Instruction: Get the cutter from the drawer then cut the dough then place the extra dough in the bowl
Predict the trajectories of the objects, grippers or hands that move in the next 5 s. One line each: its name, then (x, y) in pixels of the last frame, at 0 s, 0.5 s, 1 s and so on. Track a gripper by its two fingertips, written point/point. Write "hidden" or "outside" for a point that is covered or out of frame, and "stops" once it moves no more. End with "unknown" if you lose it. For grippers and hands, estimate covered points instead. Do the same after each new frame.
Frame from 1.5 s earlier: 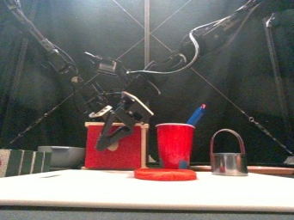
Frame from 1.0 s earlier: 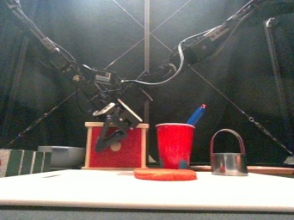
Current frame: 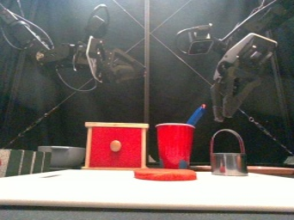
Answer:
round metal cutter with handle: (229, 159) (228, 159) (208, 142) (172, 140) (166, 147) (164, 151) stops
left gripper: (146, 73)/(144, 71) (149, 94)/(148, 92) (145, 105)/(143, 103) (137, 115)/(136, 113) (135, 118)/(133, 116) (134, 119)/(132, 117) (143, 111)/(141, 110) (152, 104)/(150, 103) (154, 113)/(151, 117) (159, 126)/(151, 131) (161, 130)/(152, 136)
right gripper: (227, 117)/(218, 121) (229, 137)/(220, 139) (208, 122)/(203, 121) (174, 119)/(170, 118) (167, 123)/(163, 122) (165, 126)/(161, 124) (178, 121)/(175, 119) (192, 117)/(189, 114) (177, 119)/(173, 116) (182, 135)/(172, 134) (172, 139)/(166, 137)

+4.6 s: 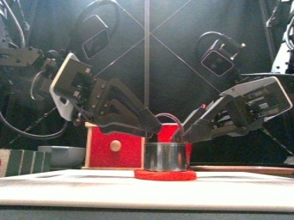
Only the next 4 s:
round metal cutter with handle: (165, 151) (165, 151) (167, 152) (166, 158) (164, 158) (155, 156) (156, 154) (165, 154) (170, 154)
flat red dough: (165, 175) (165, 175) (165, 175) (166, 176) (164, 177) (154, 177) (155, 176) (165, 177) (170, 177)
left gripper: (161, 130)/(152, 135) (161, 132)/(153, 137) (159, 139)/(155, 141) (160, 148)/(157, 149) (162, 148)/(157, 149) (158, 136)/(153, 137) (147, 100)/(145, 107) (143, 133)/(140, 136) (140, 152)/(137, 153)
right gripper: (183, 140)/(171, 139) (172, 140)/(167, 137) (175, 142)/(171, 140) (171, 149)/(168, 147) (171, 149)/(168, 147) (165, 146)/(163, 144) (164, 145)/(161, 144) (168, 139)/(164, 137) (171, 135)/(166, 133)

